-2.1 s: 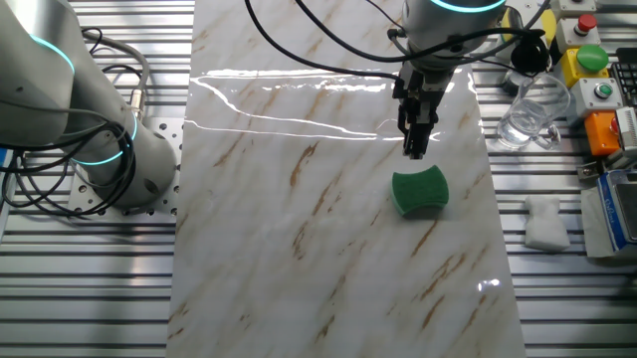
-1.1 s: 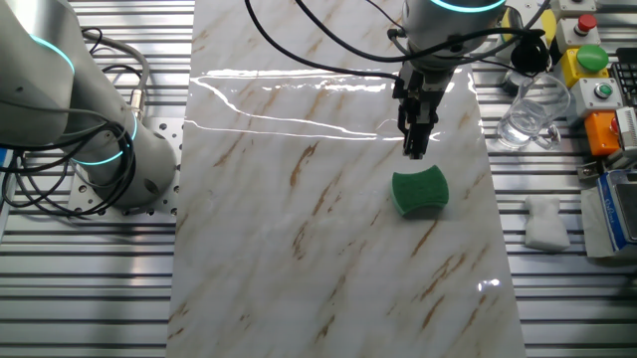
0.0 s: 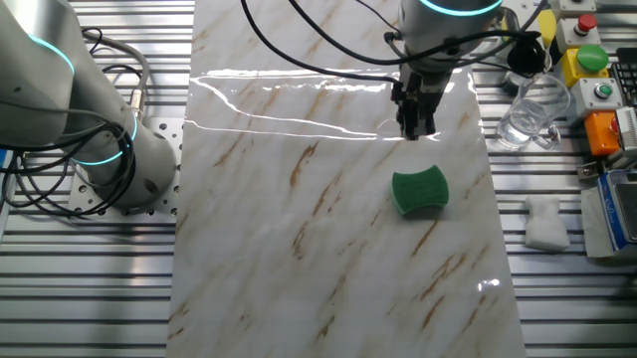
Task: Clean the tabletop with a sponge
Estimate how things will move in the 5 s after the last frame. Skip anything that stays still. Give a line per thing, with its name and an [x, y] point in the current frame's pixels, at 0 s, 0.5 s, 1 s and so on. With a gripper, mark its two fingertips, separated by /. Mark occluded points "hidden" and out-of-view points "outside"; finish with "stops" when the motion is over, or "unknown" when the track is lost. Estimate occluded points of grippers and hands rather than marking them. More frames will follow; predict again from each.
gripper: [406, 118]/[408, 140] [406, 129]/[406, 130] [406, 129]/[406, 129] [406, 129]/[406, 129] [406, 129]/[406, 129] [406, 129]/[406, 129] [406, 130]/[406, 130] [405, 130]/[405, 130] [410, 148]/[410, 148] [432, 173]/[432, 173] [434, 178]/[434, 178]

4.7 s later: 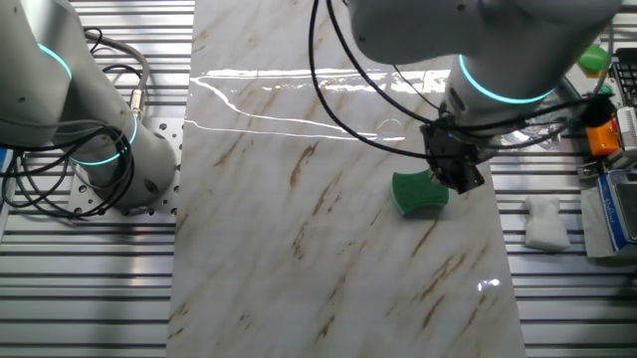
gripper: [437, 178]/[437, 178] [433, 176]/[433, 176] [434, 177]/[434, 177] [435, 177]/[435, 177] [435, 177]/[435, 177] [444, 187]/[444, 187] [467, 201]/[467, 201] [459, 204]/[459, 204] stops

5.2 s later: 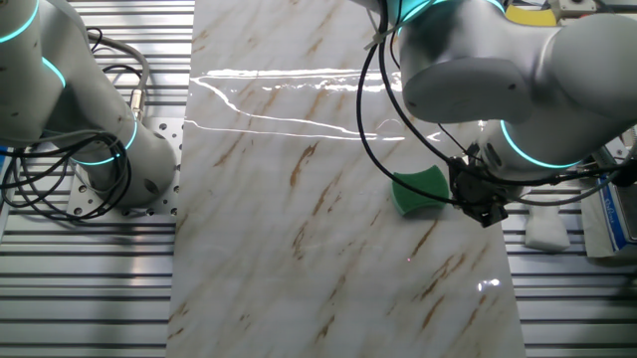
gripper: [459, 205]/[459, 205] [459, 204]/[459, 204] [459, 204]/[459, 204] [458, 204]/[458, 204] [459, 205]/[459, 205] [458, 204]/[458, 204] [458, 204]/[458, 204] [454, 197]/[454, 197] [449, 200]/[449, 200] [438, 201]/[438, 202] [425, 192]/[434, 212]

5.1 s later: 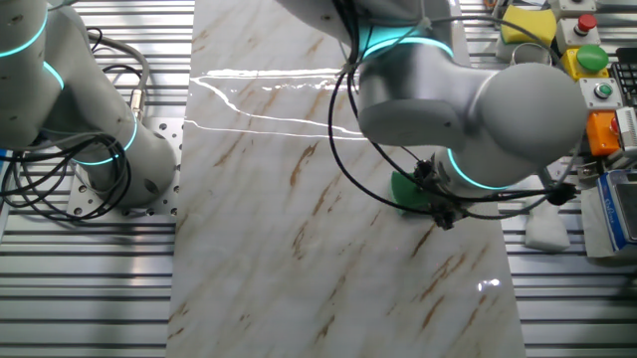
green sponge: [418, 190] [419, 190] [420, 191] [421, 188] [420, 180] [420, 172] [421, 170] [420, 171] stops
gripper: [422, 189]/[434, 215] [423, 192]/[433, 213] [429, 199]/[430, 203] [431, 190]/[432, 191] [428, 177]/[428, 179] [426, 175]/[427, 176] stops

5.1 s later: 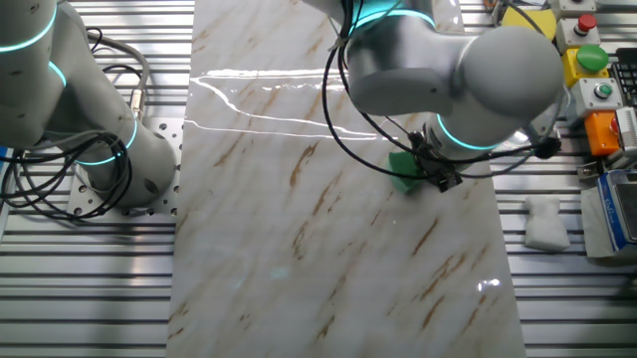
green sponge: [416, 167] [412, 157] [410, 144] [409, 133] [407, 126] [407, 123] [407, 122] [407, 122] [407, 122] [407, 122] [403, 106]
gripper: [423, 170]/[424, 171] [419, 161]/[420, 162] [418, 149]/[419, 150] [414, 135]/[415, 136] [413, 126]/[414, 127] [414, 126]/[414, 127] [414, 126]/[414, 127] [414, 126]/[414, 127] [414, 126]/[415, 127] [414, 126]/[414, 127] [408, 108]/[409, 109]

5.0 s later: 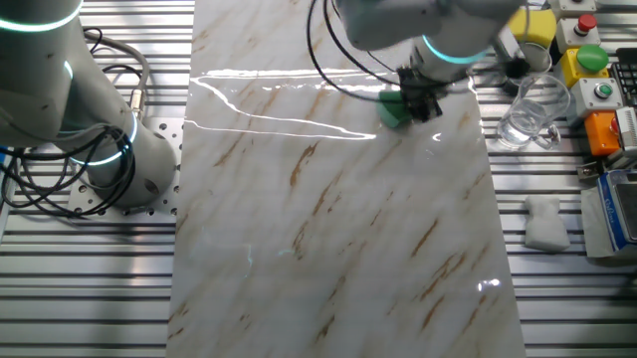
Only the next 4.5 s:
green sponge: [403, 106] [402, 97] [402, 102] [404, 109] [404, 113] [403, 116] stops
gripper: [408, 108]/[409, 109] [408, 100]/[408, 101] [405, 113]/[405, 114] [407, 119]/[408, 120] [408, 123]/[408, 123] stops

